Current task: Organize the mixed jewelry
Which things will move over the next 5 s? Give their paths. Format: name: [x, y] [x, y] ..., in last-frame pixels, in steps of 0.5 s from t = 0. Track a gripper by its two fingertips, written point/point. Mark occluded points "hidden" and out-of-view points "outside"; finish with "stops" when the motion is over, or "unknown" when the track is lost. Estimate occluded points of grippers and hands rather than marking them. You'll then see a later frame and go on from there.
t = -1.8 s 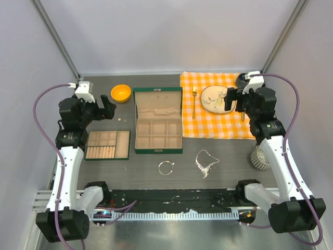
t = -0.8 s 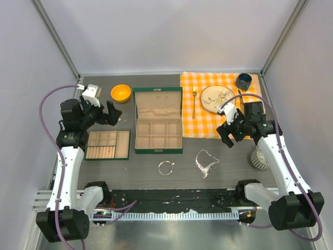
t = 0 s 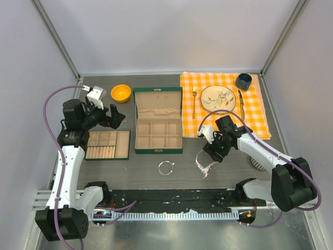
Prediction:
robot's left gripper: [109, 109]/[125, 115] [109, 109]/[125, 115] [109, 110]/[125, 116] [109, 110]/[125, 116] [109, 110]/[125, 116] [130, 119]/[142, 131] [158, 132]/[166, 148] [172, 132]/[180, 148] [184, 137]/[192, 153] [191, 138]/[198, 154] [194, 142]/[201, 158]
robot's right gripper: [214, 160]/[219, 150] [212, 158]/[217, 149] [211, 159]/[216, 151] [212, 160]/[215, 155] [213, 158]/[213, 158] [215, 152]/[215, 152] [213, 147]/[213, 147] [211, 143]/[211, 143] stops

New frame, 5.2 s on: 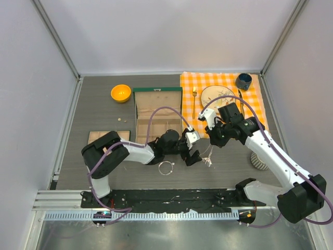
silver necklace: [208, 157] [208, 157] [209, 157] [207, 157] [207, 157] [207, 156] [208, 155] [209, 153] [207, 148] [202, 141] [194, 121]
robot's left gripper: [196, 144]/[202, 159] [199, 146]/[204, 160] [200, 146]/[205, 158] [202, 145]/[206, 154] [202, 149]/[205, 156] [204, 150]/[206, 154] [205, 153]/[205, 153] [204, 150]/[205, 150] [202, 149]/[202, 149] [198, 139]/[198, 139] [189, 120]/[189, 120]
robot's right gripper: [211, 143]/[211, 143] [211, 143]/[211, 143] [211, 143]/[211, 143] [212, 143]/[212, 143] [212, 143]/[212, 143] [212, 143]/[212, 143] [212, 143]/[212, 143] [214, 142]/[214, 142] [214, 140]/[214, 140] [211, 128]/[211, 128] [203, 115]/[203, 115]

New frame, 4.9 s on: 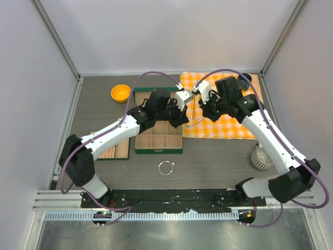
silver necklace: [195, 121] [189, 118] [188, 119] [182, 116] [176, 112] [171, 108] [166, 105] [163, 104] stops
robot's left gripper: [189, 120]/[189, 120] [184, 114]/[184, 115] [182, 113]/[182, 113] [175, 110]/[175, 110] [168, 107]/[168, 107] [161, 102]/[161, 102] [155, 98]/[155, 98] [154, 98]/[154, 98] stops
robot's right gripper: [204, 115]/[204, 115] [197, 110]/[197, 110] [196, 107]/[196, 107] [192, 105]/[192, 105] [186, 102]/[186, 102] [179, 97]/[179, 97] [176, 94]/[176, 94] stops

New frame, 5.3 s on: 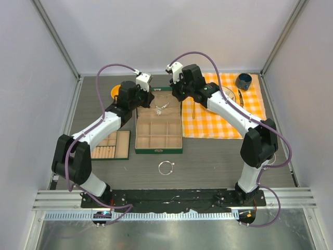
robot's right gripper: [174, 94]/[174, 94] [174, 93]/[174, 93] [174, 93]/[174, 93] [174, 94]/[174, 94] [175, 93]/[175, 93] [175, 93]/[175, 93] [175, 93]/[175, 93] [174, 93]/[175, 93] [173, 94]/[175, 93] [174, 98]/[176, 96] [171, 107]/[176, 102]

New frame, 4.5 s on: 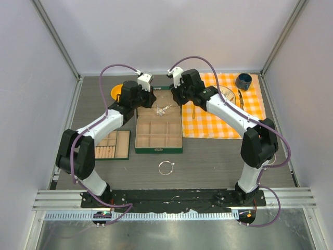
robot's left gripper: [154, 97]/[156, 97] [150, 98]/[156, 100] [147, 102]/[154, 107] [148, 110]/[152, 118] [149, 111]/[150, 119] [150, 111]/[150, 119] [151, 109]/[151, 116] stops
robot's right gripper: [174, 99]/[177, 97] [170, 108]/[175, 103] [169, 110]/[173, 105] [170, 111]/[175, 106] [174, 113]/[179, 108] stops

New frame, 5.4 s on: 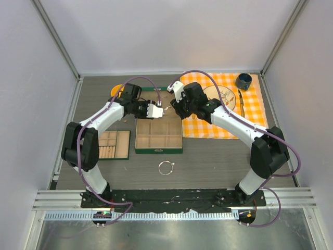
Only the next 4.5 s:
robot's left gripper: [150, 109]/[149, 115] [149, 109]/[149, 114] [149, 109]/[149, 113] [150, 112]/[149, 116] [150, 112]/[150, 114] [150, 113]/[150, 113] stops
robot's right gripper: [177, 113]/[181, 108] [177, 114]/[182, 109] [177, 114]/[182, 109] [178, 115]/[182, 110] [178, 115]/[182, 110] [177, 115]/[182, 111] [171, 118]/[176, 114] [166, 117]/[170, 113] [167, 121]/[172, 117] [165, 120]/[169, 117]

